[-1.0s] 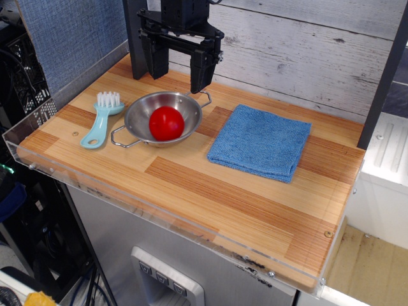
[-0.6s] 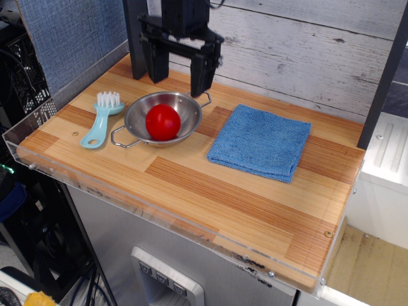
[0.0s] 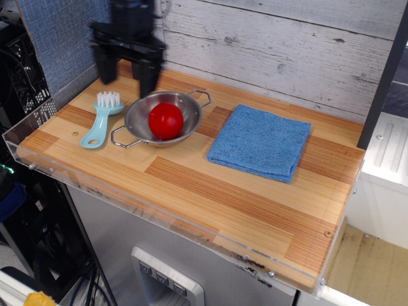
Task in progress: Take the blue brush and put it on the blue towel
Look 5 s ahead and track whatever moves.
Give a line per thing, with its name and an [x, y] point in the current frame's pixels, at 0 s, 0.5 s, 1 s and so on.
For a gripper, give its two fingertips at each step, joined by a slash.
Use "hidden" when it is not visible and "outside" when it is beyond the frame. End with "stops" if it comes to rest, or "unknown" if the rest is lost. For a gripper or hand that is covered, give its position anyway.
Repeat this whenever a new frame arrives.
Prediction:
light blue brush: [103, 119] [104, 118] [106, 117] [114, 111] [120, 108] [124, 109] [129, 109] [128, 108] [117, 102] [163, 87] [258, 96]
steel two-handled bowl: [163, 119] [163, 119] [163, 119] [164, 119] [165, 119] [171, 120] [177, 122] stops
red tomato: [166, 120] [165, 121] [164, 122] [164, 121] [164, 119] [171, 122] [178, 126] stops
black robot gripper: [108, 83]/[146, 98] [87, 99]/[124, 112] [67, 115]/[101, 127] [79, 114]/[112, 126] [86, 113]/[119, 126] [96, 113]/[128, 124] [105, 112]/[138, 123] [116, 114]/[135, 121] [103, 109]/[122, 115] [148, 94]/[170, 99] [243, 107]/[266, 113]

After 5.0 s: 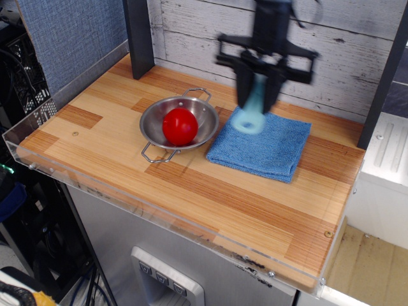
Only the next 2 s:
light blue brush: [258, 96] [272, 115] [260, 136] [251, 153] [251, 152]
black robot gripper: [243, 107]/[266, 113] [256, 125]/[279, 134] [246, 143]/[267, 152] [224, 134]/[265, 148] [214, 96]/[265, 111]

